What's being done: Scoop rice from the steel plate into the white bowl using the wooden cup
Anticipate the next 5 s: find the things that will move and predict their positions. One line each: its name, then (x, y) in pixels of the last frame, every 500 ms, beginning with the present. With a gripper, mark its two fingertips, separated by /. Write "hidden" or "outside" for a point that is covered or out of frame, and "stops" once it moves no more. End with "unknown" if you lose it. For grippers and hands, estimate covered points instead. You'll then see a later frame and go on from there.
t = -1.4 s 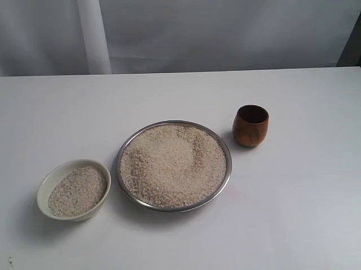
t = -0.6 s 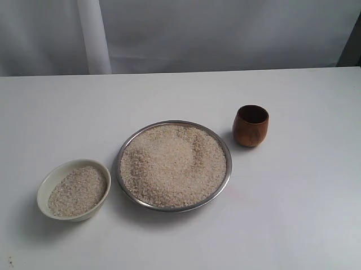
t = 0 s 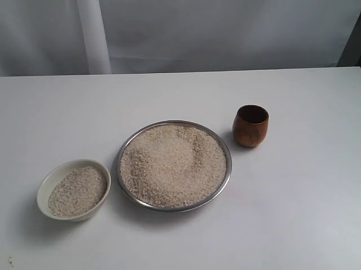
robot's right gripper: outside (324, 123)/(324, 123) (286, 123)/(286, 123) (264, 140)/(264, 140) (253, 144)/(275, 137) (238, 141)/(281, 128) (231, 129)/(272, 121) (231, 123)/(271, 118) (227, 121)/(267, 116) (227, 122)/(265, 116) (231, 121)/(260, 117)

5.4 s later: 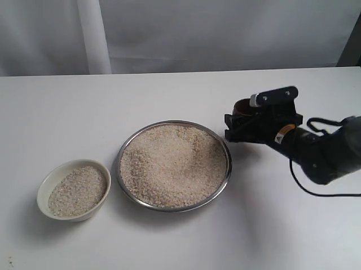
wooden cup: (248, 119) hidden hidden hidden (204, 116) (197, 128) hidden hidden hidden (181, 156) (177, 159)
robot's right gripper: (228, 118)/(257, 110) (259, 71)/(292, 36) (243, 101)/(250, 51) (224, 112)/(206, 76) (217, 135)/(195, 106) (206, 144)/(186, 117) (205, 152)/(185, 124) (200, 160)/(181, 131) (198, 165)/(181, 135) (183, 175)/(171, 141) (168, 182)/(163, 146)

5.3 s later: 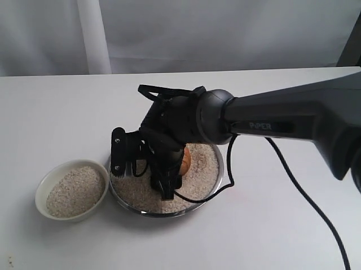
wooden cup: (173, 160) (166, 161) (162, 161) (164, 161) (163, 136) (157, 124) (147, 125) (94, 114) hidden (89, 132) (93, 140)
steel plate of rice: (166, 170) (163, 170) (161, 170) stops
robot's right gripper: (164, 183)/(162, 147) (152, 184)/(157, 148) (146, 185)/(154, 150) (140, 180)/(153, 145) (153, 155)/(175, 126) (143, 130)/(173, 108) (134, 141)/(158, 110) (78, 130)/(91, 86) (81, 165)/(75, 123) (85, 156)/(64, 118) (93, 160)/(66, 128)

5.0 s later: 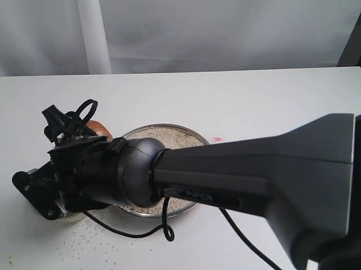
wooden cup: (93, 140) (85, 133) (77, 127) hidden hidden hidden (185, 116) (183, 122) (181, 131) (174, 139) hidden
robot's right gripper: (93, 160)/(67, 128) (90, 150)/(58, 122) (81, 141)/(42, 118) (80, 137)/(40, 113) (63, 156)/(62, 114) (153, 93)/(154, 51) (188, 129)/(170, 99) (192, 139)/(172, 112) (191, 145)/(170, 120) (182, 156)/(160, 130) (175, 162)/(154, 135)

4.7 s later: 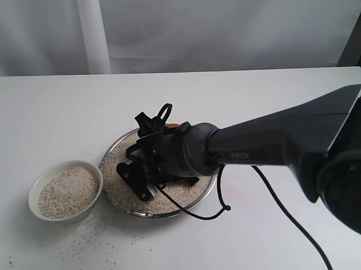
wooden cup: (170, 142) hidden hidden hidden (156, 163) (152, 166) hidden hidden hidden hidden hidden
steel plate of rice: (159, 170) (159, 171) (158, 171) (157, 172) (154, 172) (150, 173) stops
white bowl: (65, 191) (65, 191) (65, 191) (63, 192) (59, 193) (54, 193) stops
robot's right gripper: (179, 159)/(157, 134) (169, 167)/(151, 138) (158, 177)/(145, 144) (154, 181)/(147, 145) (143, 183)/(143, 147) (134, 184)/(142, 148) (128, 181)/(144, 148) (128, 177)/(148, 146) (116, 156)/(142, 129) (109, 151)/(134, 121) (65, 144)/(79, 101)

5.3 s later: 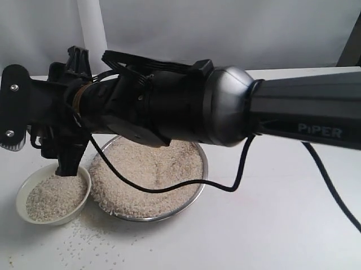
wooden cup: hidden hidden hidden hidden (70, 134) (66, 126) (65, 115) hidden hidden hidden hidden
robot's right gripper: (47, 136)/(53, 87) (75, 161)/(66, 120) (73, 169)/(52, 134) (79, 159)/(51, 129) (74, 155)/(39, 129) (74, 139)/(33, 120) (65, 144)/(36, 112) (87, 91)/(87, 46) (156, 117)/(146, 80) (172, 145)/(155, 116) (161, 154)/(143, 125)

